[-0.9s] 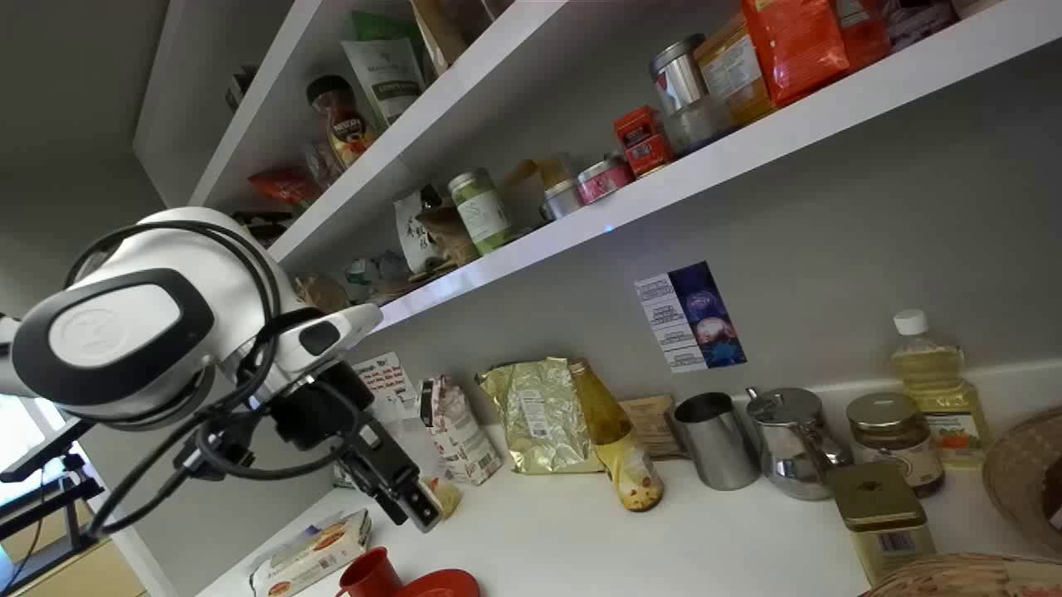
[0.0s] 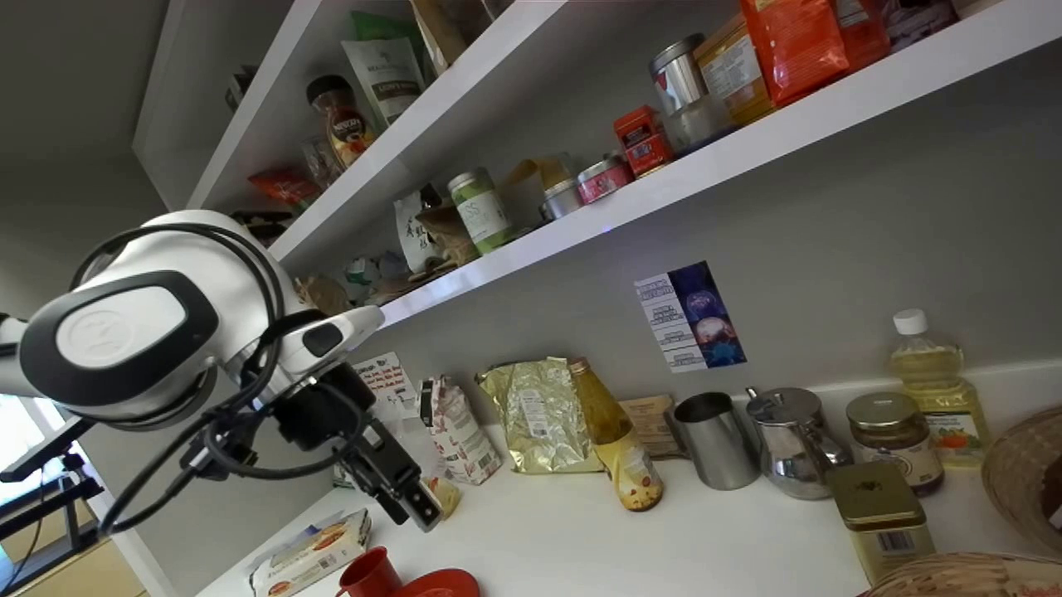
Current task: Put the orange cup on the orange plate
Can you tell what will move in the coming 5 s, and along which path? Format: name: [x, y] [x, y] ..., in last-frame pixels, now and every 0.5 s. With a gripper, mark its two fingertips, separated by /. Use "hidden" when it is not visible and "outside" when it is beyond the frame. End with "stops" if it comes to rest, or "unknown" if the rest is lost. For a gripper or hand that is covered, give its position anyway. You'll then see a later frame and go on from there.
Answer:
orange-red cup: [372, 580] [372, 580] [372, 580] [372, 580] [372, 580] [372, 580] [372, 580] [372, 580] [388, 575] [404, 571] [414, 568]
gripper: [434, 524]/[409, 520] [451, 492]/[420, 493] [428, 476]/[394, 481] [406, 476]/[371, 485] [367, 505]/[329, 516] [366, 520]/[327, 535] [393, 529]/[355, 544] [413, 554]/[375, 566] [429, 574]/[407, 579] [432, 568]/[429, 569] [439, 568]/[436, 569]

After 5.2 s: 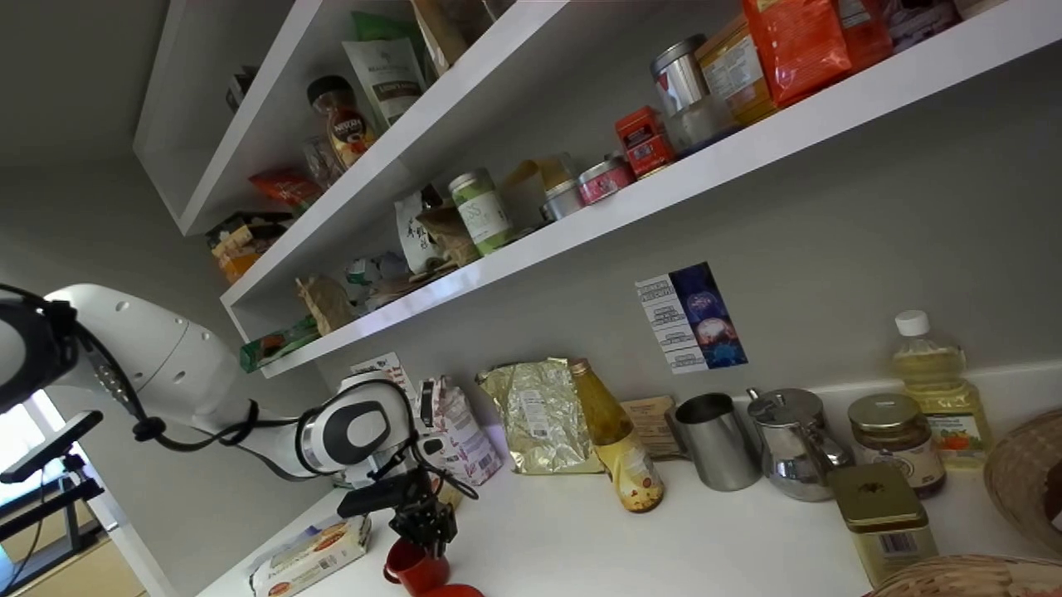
gripper: [442, 565]/[439, 566] [449, 539]/[446, 540] [450, 527]/[447, 528] [436, 544]/[432, 545] outside outside outside outside outside outside outside

